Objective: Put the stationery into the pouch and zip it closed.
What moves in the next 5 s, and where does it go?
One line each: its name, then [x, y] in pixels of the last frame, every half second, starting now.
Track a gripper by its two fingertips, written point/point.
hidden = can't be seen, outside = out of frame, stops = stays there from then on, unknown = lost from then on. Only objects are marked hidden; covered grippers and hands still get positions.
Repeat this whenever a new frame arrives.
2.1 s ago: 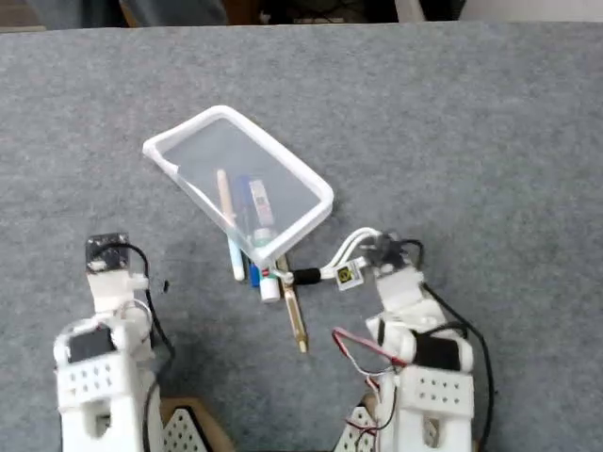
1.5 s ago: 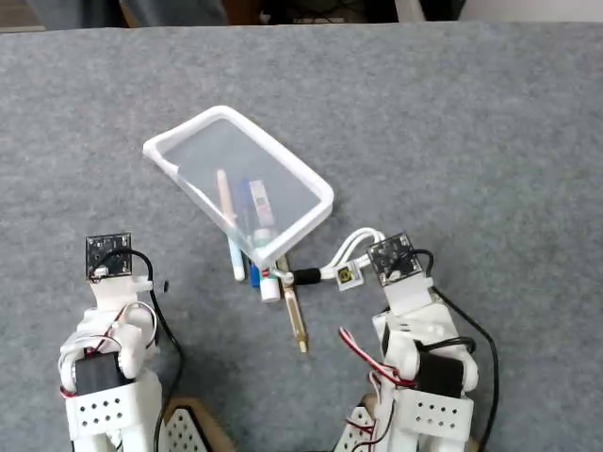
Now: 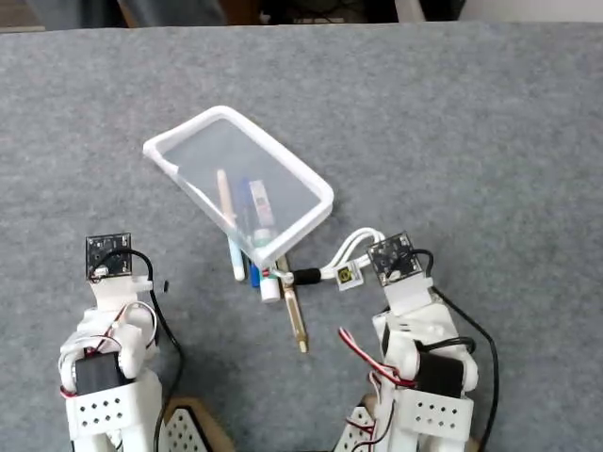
left gripper: [124, 330]/[132, 330] [124, 330]/[132, 330] [124, 330]/[132, 330] [124, 328]/[131, 328] [118, 316]/[127, 316] [111, 300]/[129, 300] [110, 297]/[145, 297] [108, 294]/[161, 294] [108, 294]/[161, 294] [108, 294]/[161, 294] [106, 289]/[161, 288]
right gripper: [386, 315]/[394, 312] [386, 315]/[394, 312] [386, 315]/[394, 312] [387, 315]/[395, 311] [399, 297]/[407, 293] [394, 276]/[405, 268] [344, 283]/[360, 266] [294, 290]/[316, 264] [298, 287]/[315, 264] [302, 280]/[311, 268] [294, 268]/[300, 259]

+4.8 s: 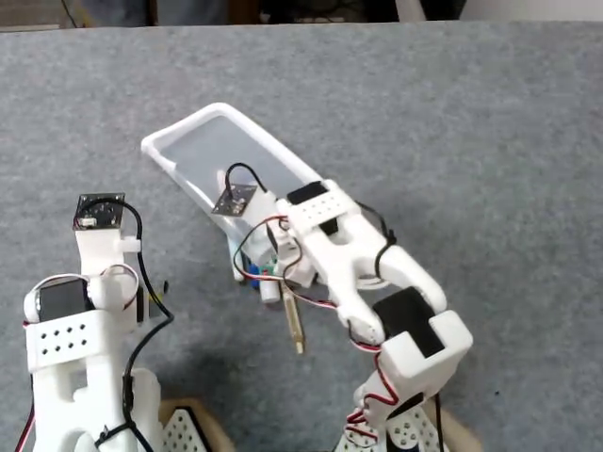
white mesh zipper pouch: [238, 181] [236, 185] [227, 191] [218, 197] [209, 203] [209, 202] [209, 202] [210, 203] [210, 203] [208, 205] [206, 206]
left gripper: [108, 294]/[162, 294] [104, 281]/[158, 280] [98, 267]/[163, 263] [92, 254]/[167, 246] [87, 240]/[171, 230] [100, 246]/[183, 238] [104, 244]/[186, 236] [104, 240]/[185, 233] [125, 239]/[197, 233] [135, 240]/[186, 236] [140, 242]/[168, 240]
right gripper: [302, 278]/[309, 269] [281, 252]/[287, 244] [261, 246]/[266, 237] [241, 240]/[245, 231] [220, 234]/[224, 224] [221, 233]/[225, 223] [221, 233]/[225, 222] [221, 234]/[224, 224] [220, 235]/[223, 225] [222, 229]/[226, 219] [226, 222]/[230, 212]

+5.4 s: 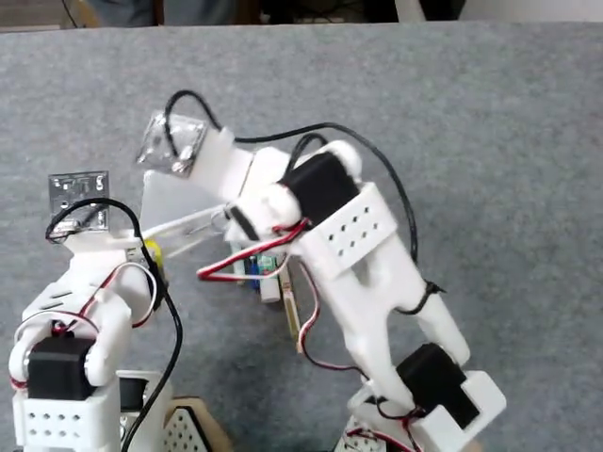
white mesh zipper pouch: [204, 207] [202, 202] [200, 201] [200, 200] [202, 199] [204, 202] [204, 208] [206, 211] [208, 213] [204, 211] [206, 194]
blue marker: [250, 231] [250, 231] [250, 231] [250, 231] [250, 231] hidden hidden hidden hidden hidden [249, 251]
pastel pink and blue pen: [233, 228] [233, 228] [233, 228] [233, 228] [233, 228] hidden hidden hidden hidden hidden [235, 243]
left gripper: [145, 243]/[154, 243] [145, 242]/[154, 242] [145, 242]/[154, 242] [145, 242]/[154, 242] [145, 242]/[154, 242] [145, 241]/[154, 241] [144, 240]/[153, 239] [145, 237]/[154, 236] [147, 234]/[156, 234] [145, 234]/[162, 233] [135, 230]/[187, 223]
right gripper: [229, 216]/[234, 206] [253, 198]/[258, 189] [273, 192]/[279, 183] [284, 188]/[290, 180] [291, 183]/[297, 174] [286, 213]/[296, 186] [272, 266]/[289, 211] [253, 276]/[278, 210] [235, 263]/[266, 197] [234, 263]/[260, 214] [236, 234]/[249, 212]

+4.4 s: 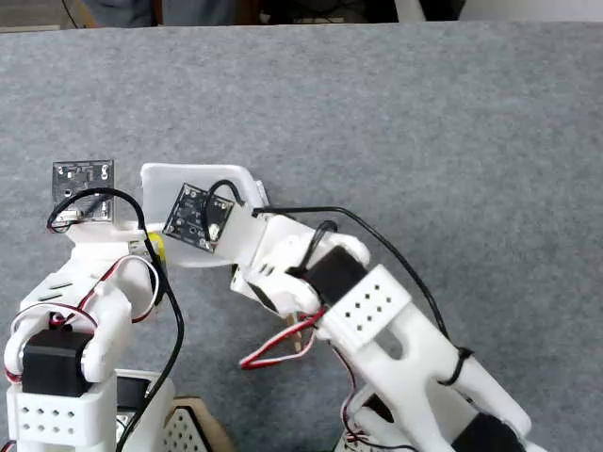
white mesh zipper pouch: [204, 215] [206, 197] [214, 177] [230, 153] [248, 159] [255, 202] [250, 227] [255, 236] [253, 243] [261, 256] [262, 255]
green and white glue stick: hidden hidden [267, 266] [267, 266] [267, 266] [267, 273] [268, 285] stops
lilac pencil lead case: [262, 203] hidden hidden hidden [275, 202] hidden hidden [275, 202] stops
left gripper: [147, 235]/[156, 234] [137, 231]/[182, 225] [130, 228]/[199, 219] [128, 227]/[201, 219] [113, 222]/[193, 214] [89, 209]/[176, 204] [86, 203]/[169, 199] [92, 208]/[171, 203] [100, 221]/[175, 218] [138, 257]/[199, 266] [171, 267]/[198, 272]
right gripper: [234, 268]/[262, 215] [236, 240]/[251, 212] [246, 213]/[254, 202] [268, 191]/[275, 179] [286, 192]/[294, 181] [292, 231]/[299, 220] [288, 261]/[295, 249] [290, 273]/[296, 262] [282, 273]/[287, 262] [281, 273]/[285, 262] [279, 276]/[286, 255]

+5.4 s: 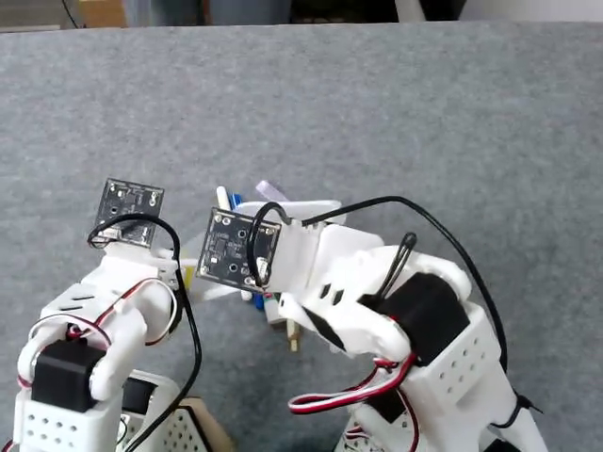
white mesh zipper pouch: [256, 249] [221, 249] [185, 250] [157, 253] [151, 260] [120, 251] stops
left gripper: [179, 266]/[191, 268] [146, 268]/[158, 271] [113, 271]/[124, 274] [87, 273]/[97, 276] [80, 272]/[90, 276] [49, 273]/[58, 278] stops
right gripper: [275, 287]/[290, 226] [291, 269]/[319, 209] [306, 250]/[347, 192] [318, 235]/[369, 182] [310, 232]/[358, 197] [282, 233]/[322, 215] [265, 235]/[304, 225] [259, 240]/[293, 233] [273, 234]/[295, 230] [278, 235]/[295, 232] [284, 236]/[300, 234]

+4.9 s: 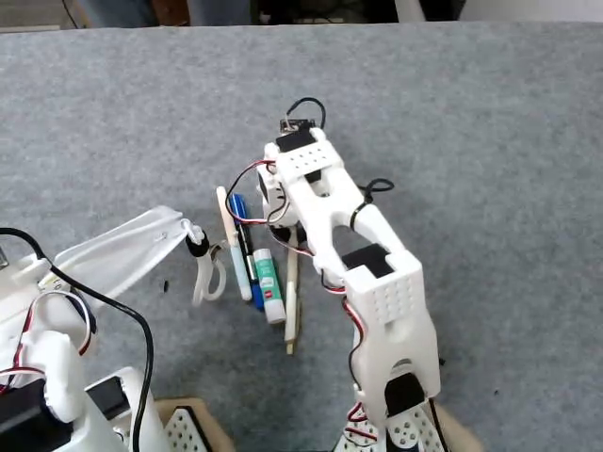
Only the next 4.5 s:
tan pen: [292, 291] [291, 279] [282, 236] [263, 214] [187, 204] [125, 200] [118, 208] [141, 228] [148, 255] [122, 269]
right gripper: [285, 237]/[301, 235] [280, 223]/[296, 221] [272, 172]/[288, 169] [247, 141]/[266, 133] [166, 139]/[187, 126] [97, 142]/[117, 125] [87, 162]/[104, 146] [126, 196]/[143, 181] [152, 244]/[167, 228] [160, 265]/[194, 231]

